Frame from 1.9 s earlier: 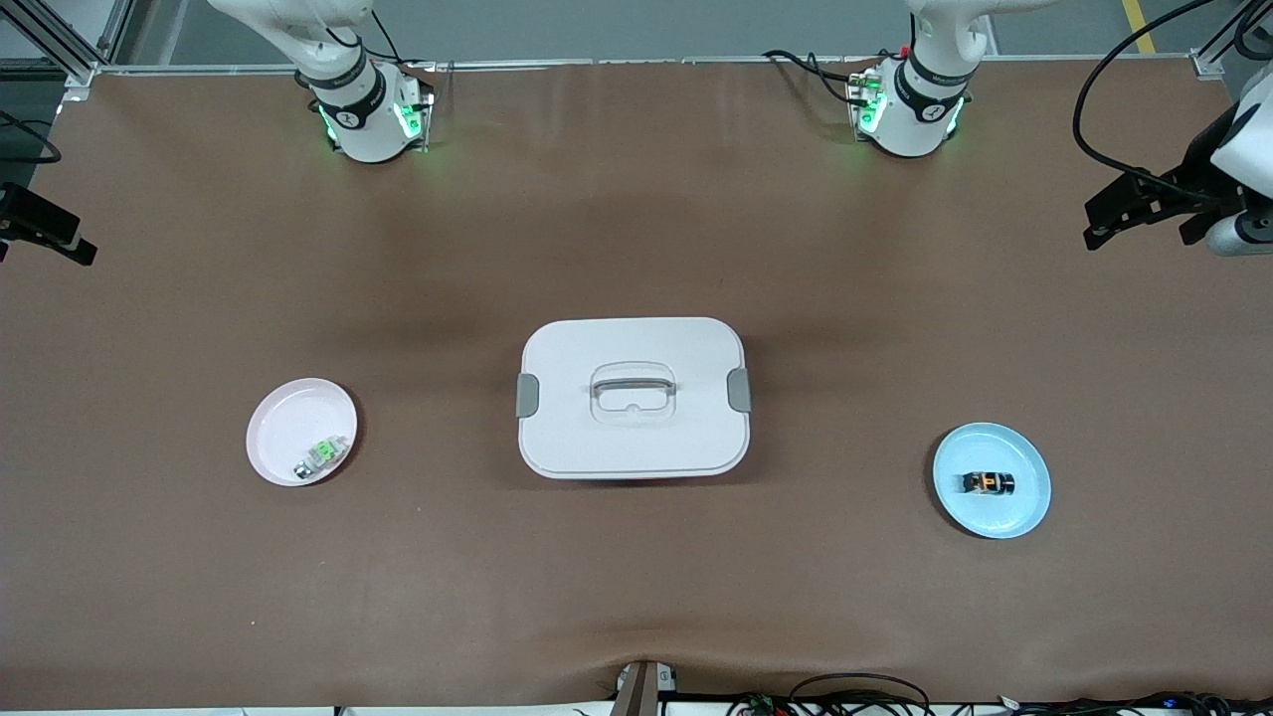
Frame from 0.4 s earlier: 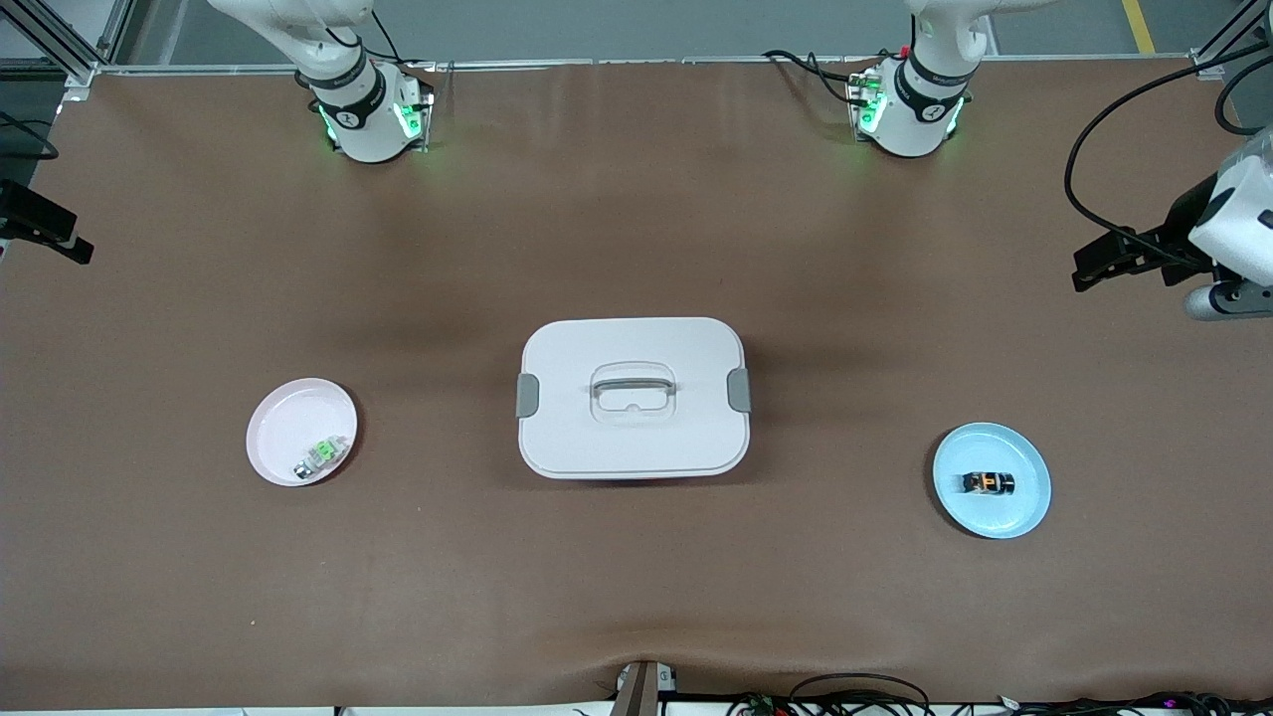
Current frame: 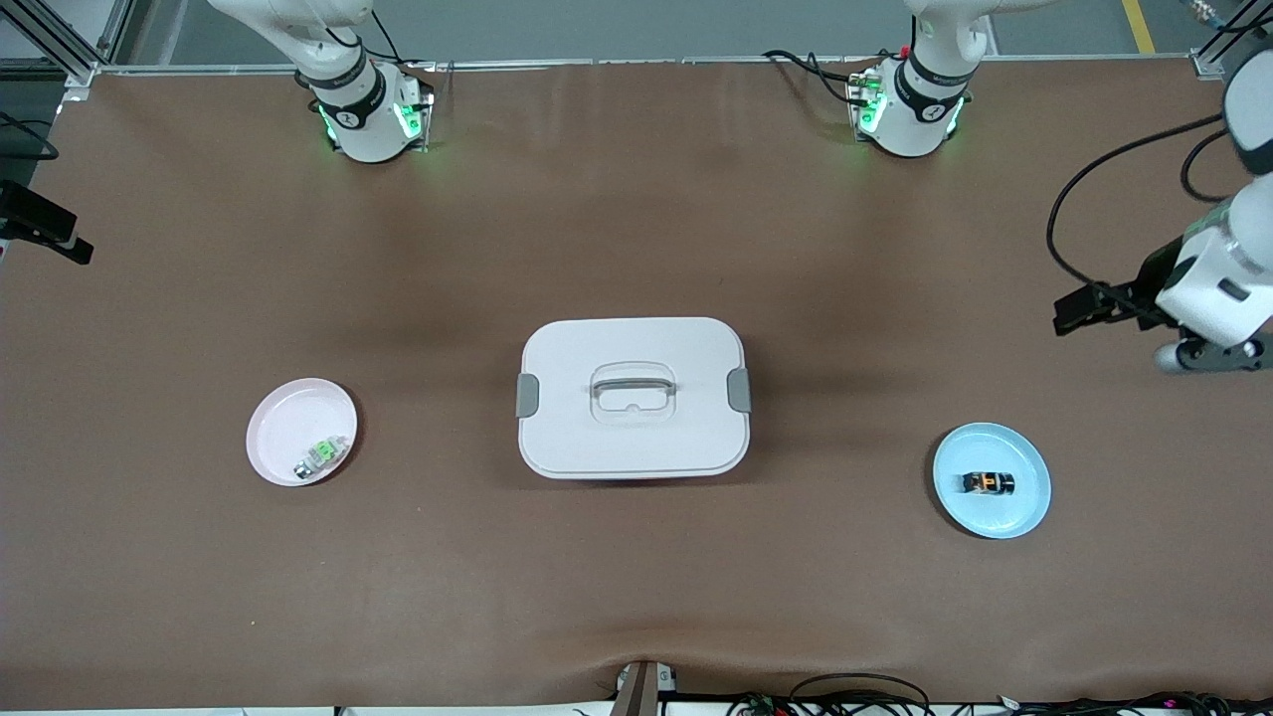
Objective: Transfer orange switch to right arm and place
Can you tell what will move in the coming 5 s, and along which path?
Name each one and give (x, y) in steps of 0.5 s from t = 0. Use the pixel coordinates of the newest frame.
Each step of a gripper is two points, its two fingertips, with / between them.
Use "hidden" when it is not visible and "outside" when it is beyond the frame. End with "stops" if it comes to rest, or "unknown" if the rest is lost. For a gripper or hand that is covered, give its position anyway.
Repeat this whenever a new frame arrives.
orange and black switch: (989, 483) (989, 483) (989, 483) (989, 483) (989, 483) (989, 483) (989, 483) (986, 482) (985, 481) (983, 454) (980, 411)
robot's left gripper: (1060, 328)/(1137, 323) (1018, 408)/(1086, 406) (1006, 444)/(1074, 446) (986, 462)/(1048, 465) (975, 473)/(1031, 473) (969, 480)/(1024, 481) (960, 484)/(1014, 486) (958, 482)/(1010, 486) (964, 484)/(1004, 487) (969, 473)/(1012, 477) (970, 431)/(1017, 436)

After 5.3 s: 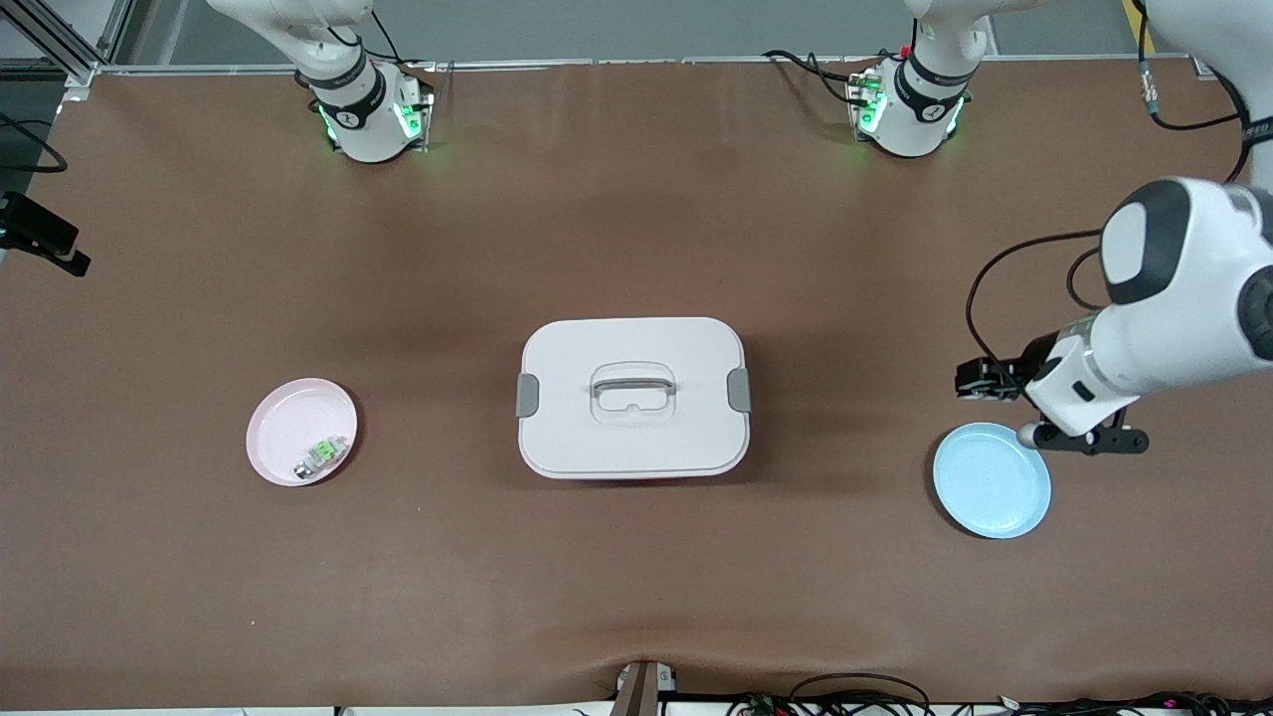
orange and black switch: (979, 384) (929, 335) (838, 299) (756, 277) (691, 273) (634, 278) (611, 285) (609, 287) (606, 290) stops
robot's left gripper: (960, 387)/(1007, 390) (919, 337)/(965, 334) (823, 301)/(866, 286) (742, 269)/(782, 244) (676, 276)/(708, 241) (619, 292)/(643, 249) (599, 295)/(621, 251) (598, 297)/(620, 254) (596, 299)/(619, 256) (593, 303)/(615, 260) (591, 307)/(613, 265)
robot's right gripper: outside/(82, 268) (6, 280)/(88, 285) (81, 312)/(155, 314) (124, 313)/(188, 312) (195, 307)/(236, 314) (302, 256)/(332, 262) (421, 215)/(457, 213) (481, 238)/(522, 233) (522, 261)/(560, 256) (560, 277)/(599, 275) (586, 287)/(625, 285)

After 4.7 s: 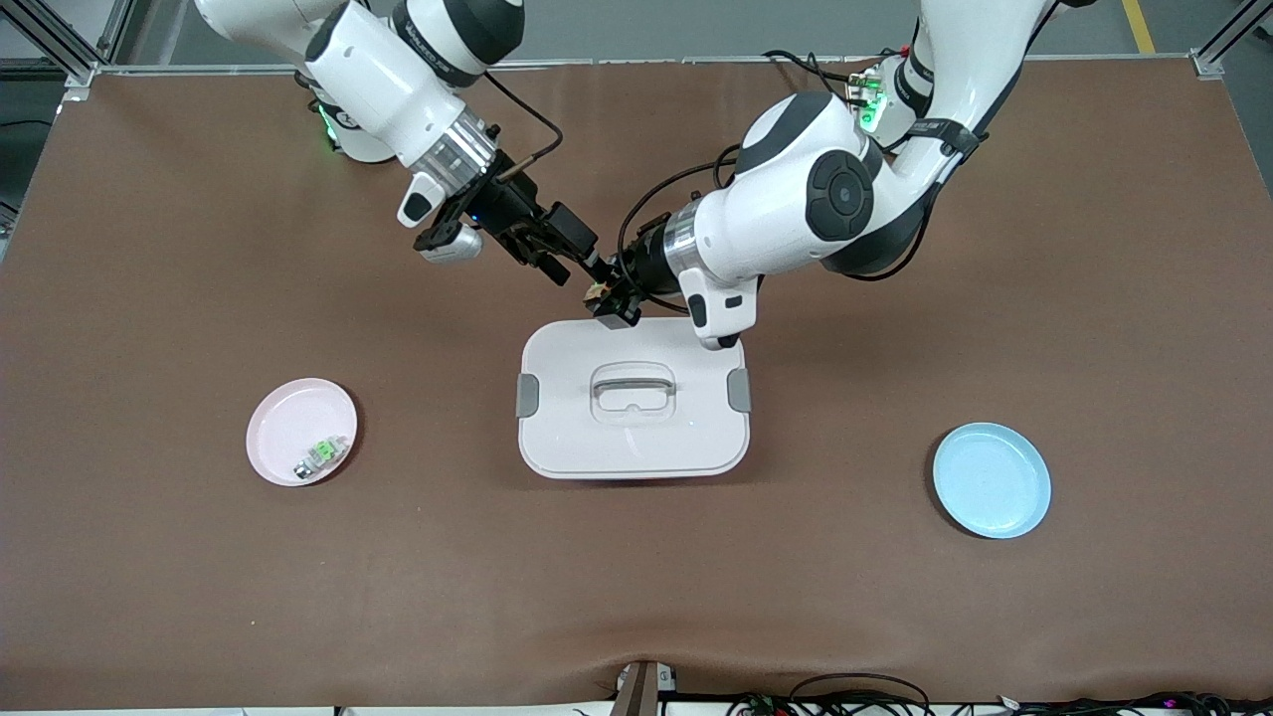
orange and black switch: (603, 296) (603, 296) (603, 297) (604, 298) (606, 300) (609, 304) (569, 318) (469, 342) (352, 375) (278, 394) (263, 416)
robot's left gripper: (591, 306)/(614, 263) (591, 308)/(613, 265) (591, 308)/(613, 266) (591, 310)/(613, 267) (595, 320)/(623, 266) (636, 347)/(664, 290) (751, 370)/(787, 316) (863, 395)/(907, 348) (963, 389)/(1012, 345) (1044, 354)/(1108, 323) (1077, 267)/(1159, 251)
robot's right gripper: (567, 281)/(606, 279) (593, 292)/(632, 291) (608, 299)/(634, 298) (615, 302)/(632, 302) (618, 301)/(635, 301) (623, 298)/(643, 296) (564, 323)/(588, 311) (461, 352)/(483, 335) (340, 389)/(358, 367) (266, 411)/(280, 388) (258, 439)/(269, 417)

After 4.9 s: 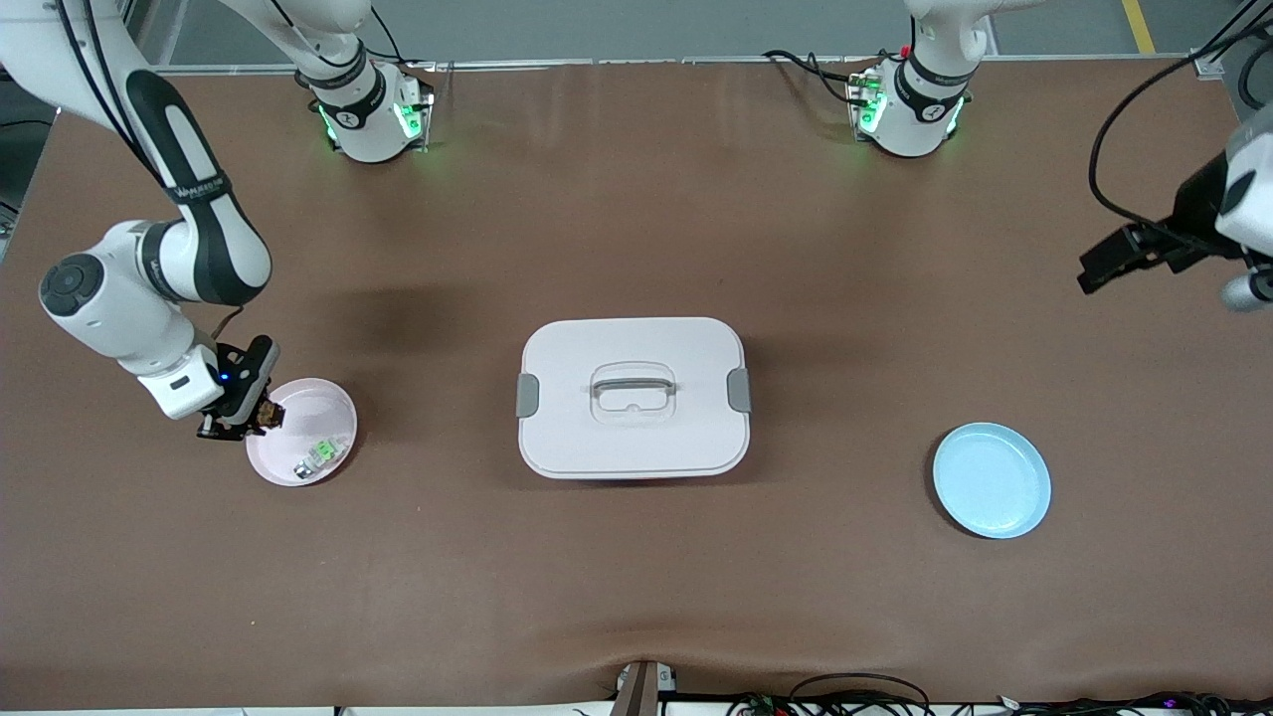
orange and black switch: (261, 416) (273, 418) (285, 420) stops
robot's left gripper: (1085, 285)/(1165, 266) (1072, 235)/(1157, 226) stops
robot's right gripper: (257, 433)/(268, 411) (268, 436)/(278, 415) (286, 434)/(294, 412) (285, 436)/(294, 414) (282, 435)/(291, 414) (284, 435)/(293, 414) (270, 449)/(292, 401) (266, 448)/(288, 399) (237, 437)/(270, 390) (198, 442)/(240, 395) (151, 421)/(214, 390)

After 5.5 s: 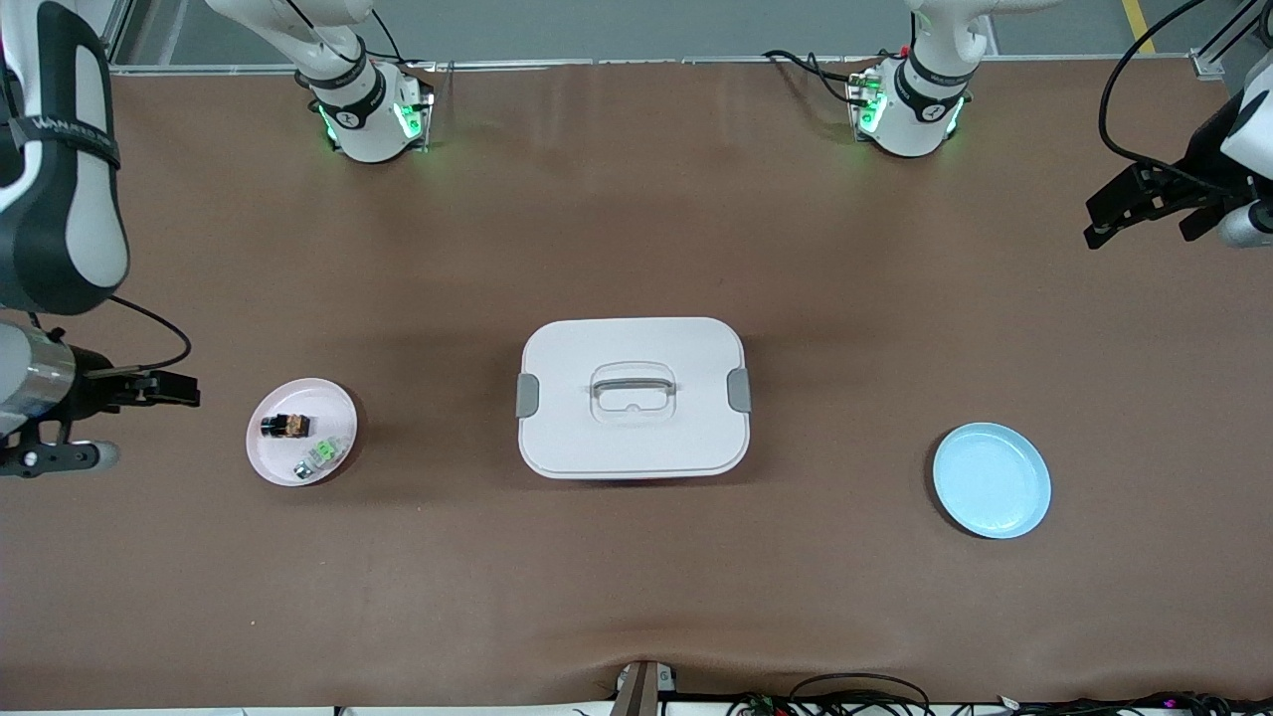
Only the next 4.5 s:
robot's right gripper: (120, 405)/(193, 400) (97, 394)/(174, 389) (54, 367)/(136, 363) (16, 323)/(102, 319) (21, 281)/(110, 273) (34, 279)/(123, 270) (42, 268)/(128, 260) (60, 249)/(144, 242) (70, 248)/(152, 241) (75, 241)/(156, 234)

